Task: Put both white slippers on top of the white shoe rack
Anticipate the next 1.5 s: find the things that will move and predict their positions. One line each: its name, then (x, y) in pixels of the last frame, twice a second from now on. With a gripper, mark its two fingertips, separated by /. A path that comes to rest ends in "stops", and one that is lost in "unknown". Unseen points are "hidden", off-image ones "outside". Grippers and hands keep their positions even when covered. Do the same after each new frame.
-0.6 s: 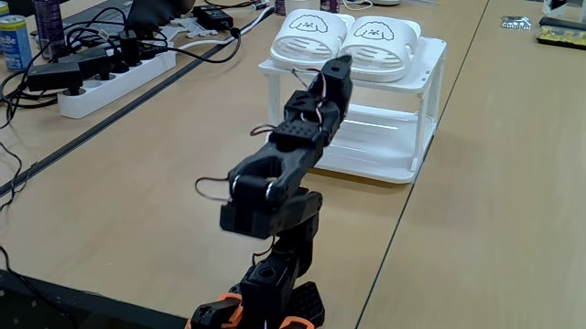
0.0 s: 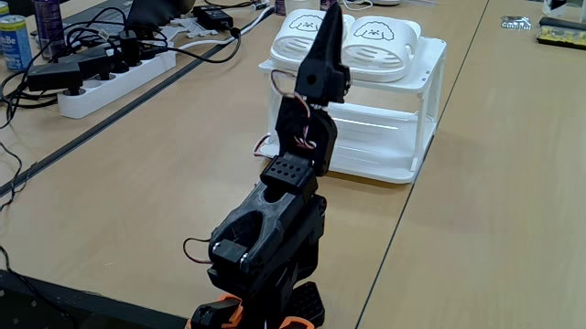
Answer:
gripper: (335, 4)/(336, 5) (271, 54)/(271, 52) (276, 59)/(276, 58) (276, 59)/(276, 58)

